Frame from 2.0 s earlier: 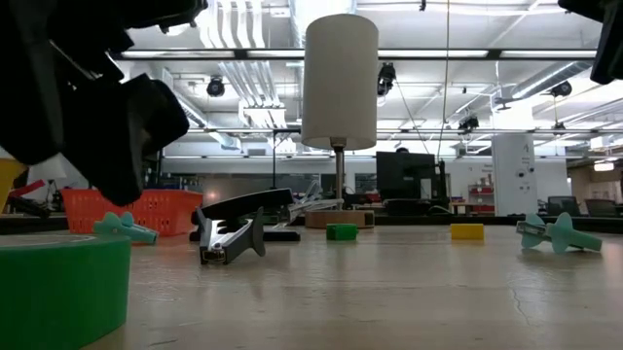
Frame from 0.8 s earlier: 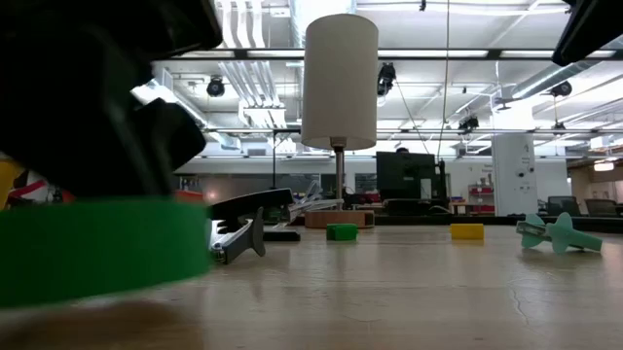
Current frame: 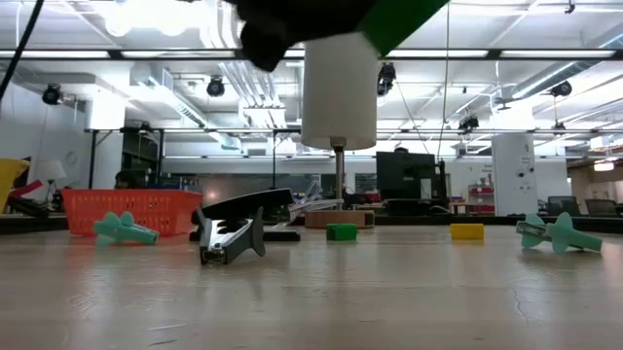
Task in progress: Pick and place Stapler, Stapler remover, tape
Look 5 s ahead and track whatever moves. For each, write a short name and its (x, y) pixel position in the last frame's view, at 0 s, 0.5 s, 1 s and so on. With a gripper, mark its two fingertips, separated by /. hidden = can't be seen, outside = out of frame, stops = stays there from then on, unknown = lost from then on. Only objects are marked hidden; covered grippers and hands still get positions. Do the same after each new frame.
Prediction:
robot's left gripper: (391, 15)/(398, 5) outside outside outside outside outside outside outside outside outside (388, 11)/outside

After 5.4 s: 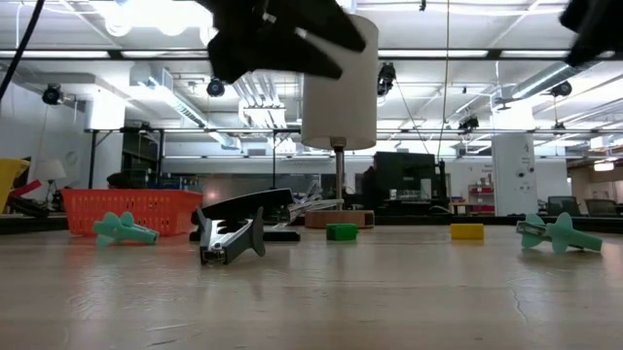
black staple remover: (231, 239) (231, 239) (231, 239) (231, 239) (232, 239) (227, 239) (233, 214) (184, 165) hidden hidden hidden
robot's left gripper: (335, 73)/(357, 49) (270, 145)/(291, 130) (193, 195)/(216, 186) (186, 213)/(210, 201) (194, 229)/(212, 219) (203, 224)/(210, 221) (225, 187)/(225, 187) (179, 122)/(179, 122) (137, 160)/(138, 161) (131, 169)/(133, 170) (139, 159)/(150, 162)
robot's right gripper: (585, 50)/(571, 63) (515, 43)/(509, 51) (516, 47)/(511, 54) (516, 51)/(512, 56) (516, 51)/(512, 57) (516, 50)/(511, 55) (516, 54)/(512, 59) (516, 55)/(512, 60) (510, 56)/(506, 60) (509, 58)/(506, 62) (506, 60)/(503, 64)

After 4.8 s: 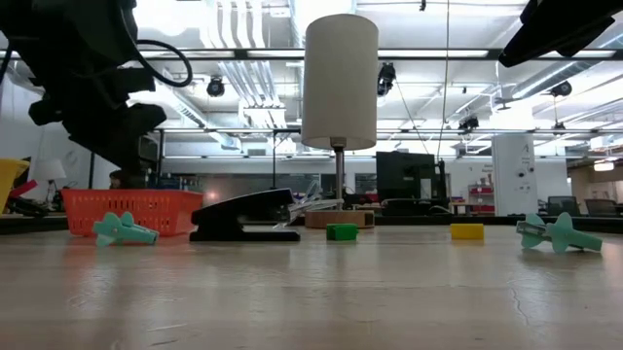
teal staple remover: (558, 234) (558, 234) (558, 234) (558, 234) (558, 234) (558, 234) (558, 234) (558, 234) (558, 234) (546, 217) (518, 174)
robot's left gripper: (133, 166)/(139, 167) (158, 136)/(171, 138) (187, 94)/(200, 92) (221, 59)/(233, 50) (246, 29)/(257, 15) (264, 41)/(276, 25) (276, 50)/(289, 34) (278, 48)/(291, 32) (278, 48)/(291, 32) (278, 49)/(290, 33) (273, 60)/(286, 45)
robot's right gripper: (506, 59)/(503, 63) (506, 61)/(503, 65) (507, 66)/(504, 70) (507, 70)/(504, 73) (511, 70)/(507, 74) (584, 80)/(575, 86) (588, 111)/(569, 119) (572, 192)/(553, 190) (560, 204)/(545, 201) (567, 233)/(554, 228) (555, 224)/(554, 224)

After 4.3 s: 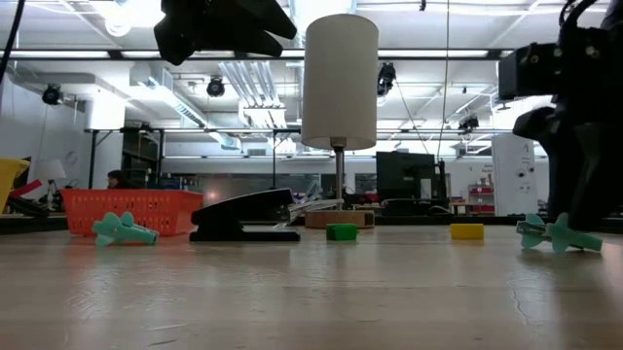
teal staple remover: (558, 234) (529, 191) (501, 148) (470, 104) (432, 54) (393, 4) (389, 6) (388, 5) (380, 9) (316, 56) (221, 130)
robot's left gripper: (278, 48)/(291, 32) (275, 56)/(287, 41) (274, 60)/(286, 46) (269, 71)/(280, 60) (308, 65)/(321, 49) (342, 42)/(355, 17) (346, 31)/(359, 5) (356, 23)/(359, 16) (355, 25)/(355, 25) (319, 54)/(319, 54) (203, 123)/(203, 123)
robot's right gripper: (572, 227)/(556, 222) (562, 230)/(556, 228) (537, 196)/(537, 196) (467, 59)/(467, 59) outside outside outside outside outside outside/(389, 1) (409, 35)/(401, 48)

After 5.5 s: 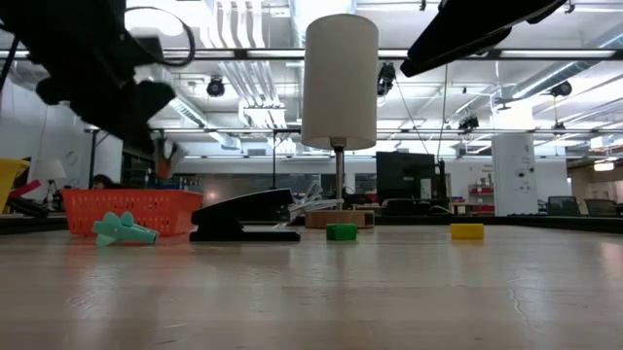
robot's left gripper: (150, 147)/(151, 148) (135, 166)/(139, 167) (182, 113)/(197, 111) outside outside outside outside outside outside outside (154, 149)/(150, 147)
robot's right gripper: (413, 61)/(406, 72) (411, 59)/(405, 71) (409, 61)/(403, 70) (390, 117)/(390, 117) (430, 156)/(426, 151) (450, 167)/(445, 161) (477, 194)/(470, 189) (472, 211)/(466, 207) (432, 183)/(428, 183) (433, 166)/(426, 168) (421, 124)/(412, 131)

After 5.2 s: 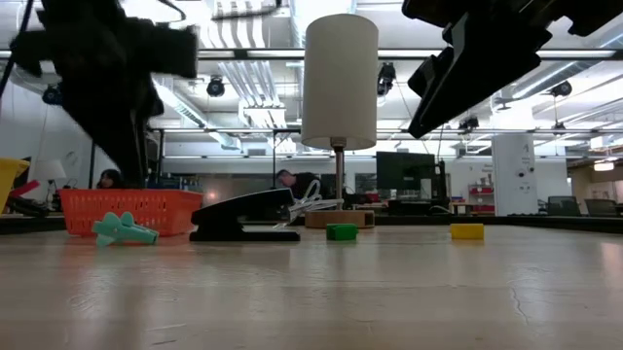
teal staple remover: (125, 229) (125, 229) (124, 229) (126, 224) (141, 196) (152, 174) hidden hidden hidden hidden hidden
robot's left gripper: (142, 174)/(137, 173) (118, 208)/(113, 209) (112, 223)/(106, 225) (114, 223)/(113, 224) (149, 155)/(149, 155) (145, 171)/(145, 171) (173, 169)/(176, 177) outside outside stops
robot's right gripper: (424, 124)/(414, 131) (424, 125)/(414, 132) (423, 125)/(414, 132) (423, 125)/(414, 132) (424, 126)/(414, 133) (435, 145)/(425, 151) (435, 162)/(426, 164) (454, 199)/(446, 194) (466, 217)/(458, 209) (469, 229)/(458, 221) (476, 238)/(468, 233)

